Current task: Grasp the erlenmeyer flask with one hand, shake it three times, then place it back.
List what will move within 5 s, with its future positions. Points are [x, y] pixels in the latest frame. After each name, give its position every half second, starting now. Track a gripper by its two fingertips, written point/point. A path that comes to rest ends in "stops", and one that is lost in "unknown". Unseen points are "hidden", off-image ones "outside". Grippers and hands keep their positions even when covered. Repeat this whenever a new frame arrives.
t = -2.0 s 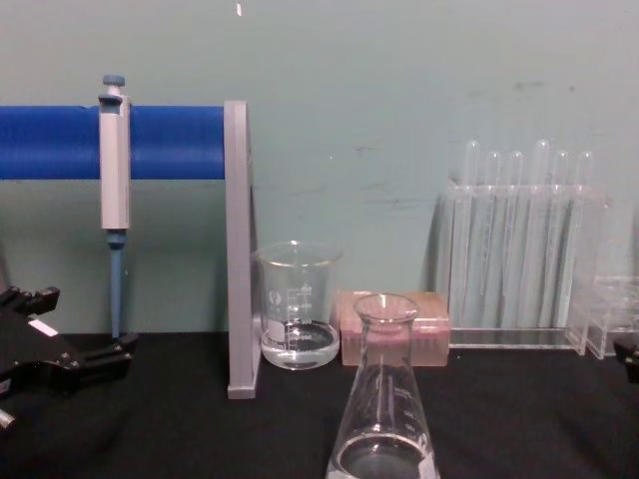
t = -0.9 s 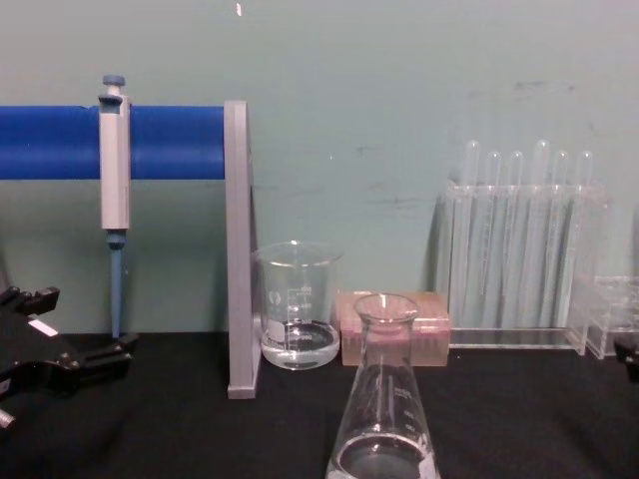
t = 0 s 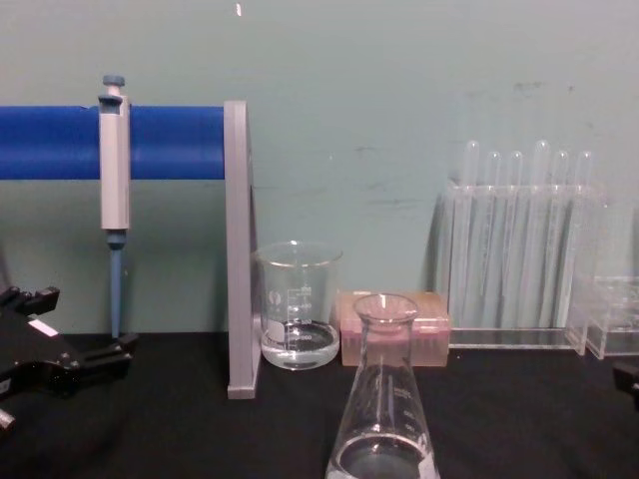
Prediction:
robot's right gripper: [623, 372]/outside [578, 379]/[637, 328] [523, 380]/[578, 326] [479, 376]/[533, 332] [440, 374]/[493, 331] [409, 370]/[460, 327] [385, 368]/[435, 322] [367, 363]/[417, 318] [355, 361]/[405, 317] [347, 358]/[398, 315] [345, 358]/[396, 313]

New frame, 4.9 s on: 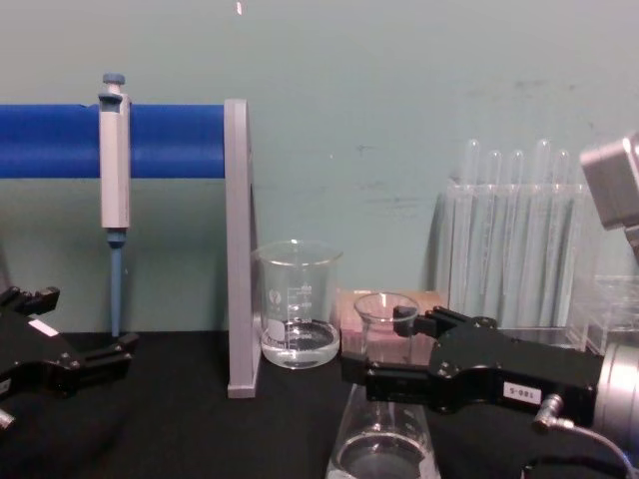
glass erlenmeyer flask: [383, 413] [383, 413] [384, 413] [385, 412] [385, 412] [385, 412] [370, 367] [391, 298] [416, 276] [418, 266] [354, 280]
robot's right gripper: [345, 358]/[396, 314] [346, 357]/[396, 313] [347, 355]/[394, 315] [358, 345]/[384, 323] [359, 344]/[383, 324] [359, 344]/[383, 324] [346, 299]/[370, 282] [378, 214]/[407, 201] [414, 188]/[445, 176] [411, 187]/[443, 176] [340, 195]/[372, 183]

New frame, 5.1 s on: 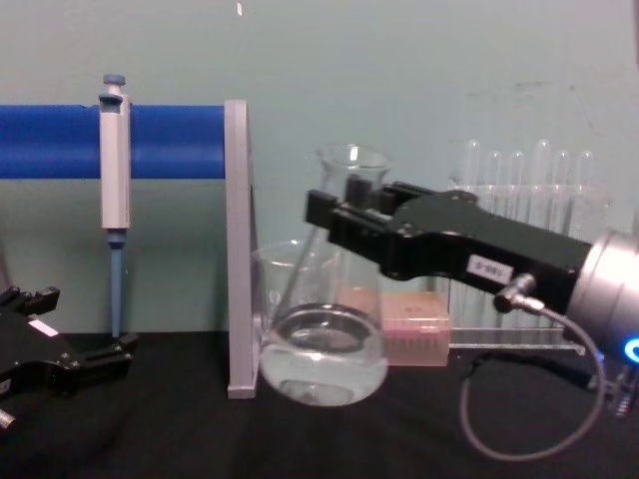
glass erlenmeyer flask: [332, 284] [282, 298] [315, 287] [416, 273] [525, 268] [551, 271] [452, 289] [354, 306] [298, 316] [394, 280] [544, 261]
robot's right gripper: [314, 200]/[347, 186] [237, 215]/[272, 198] [278, 205]/[312, 191] [444, 180]/[477, 170] [586, 187]/[621, 180] [554, 192]/[589, 184] [404, 202]/[436, 191] [290, 226]/[324, 211] [271, 231]/[305, 215] [376, 201]/[410, 189] [535, 185]/[572, 177]

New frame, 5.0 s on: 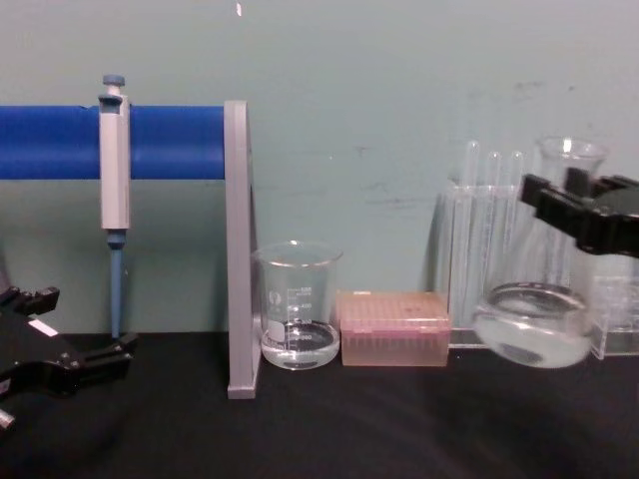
glass erlenmeyer flask: [544, 261] [579, 262] [537, 270] [432, 289] [383, 301] [372, 309] [371, 323] [375, 350] [372, 381] [367, 405] [364, 420]
robot's right gripper: [535, 185]/[572, 177] [577, 187]/[614, 180] [532, 194]/[568, 186] [409, 208]/[442, 196] [360, 219]/[394, 206] [351, 225]/[383, 212] [349, 240]/[381, 226] [350, 270]/[380, 254] [345, 308]/[373, 290] [338, 332]/[367, 313] [335, 349]/[363, 328]

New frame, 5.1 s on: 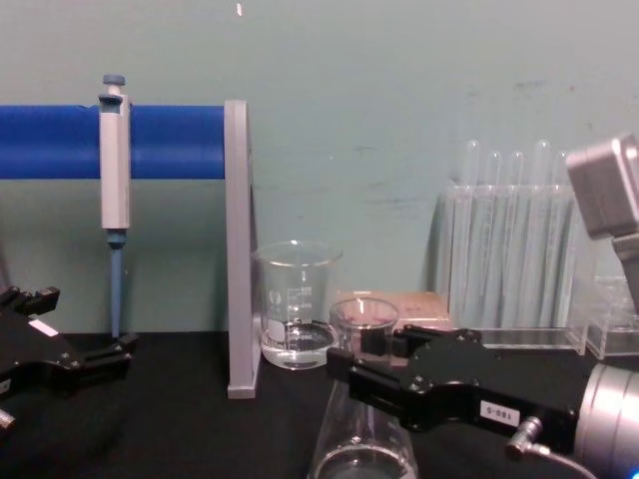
robot's right gripper: [333, 353]/[362, 332] [333, 362]/[361, 341] [332, 364]/[361, 343] [333, 364]/[361, 343] [320, 378]/[374, 337] [317, 379]/[378, 334] [316, 380]/[376, 334] [344, 389]/[405, 343] [416, 389]/[478, 347] [492, 349]/[561, 319] [531, 341]/[608, 317]

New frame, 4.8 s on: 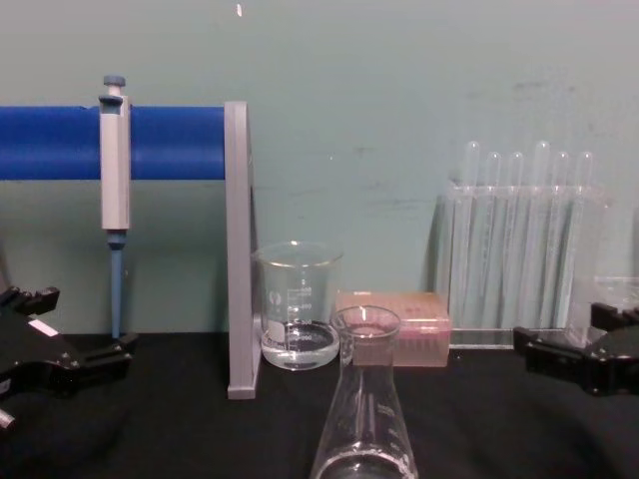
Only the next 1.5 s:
robot's right gripper: [519, 337]/[594, 311] [540, 357]/[618, 336] [546, 361]/[624, 342] [545, 361]/[622, 342]

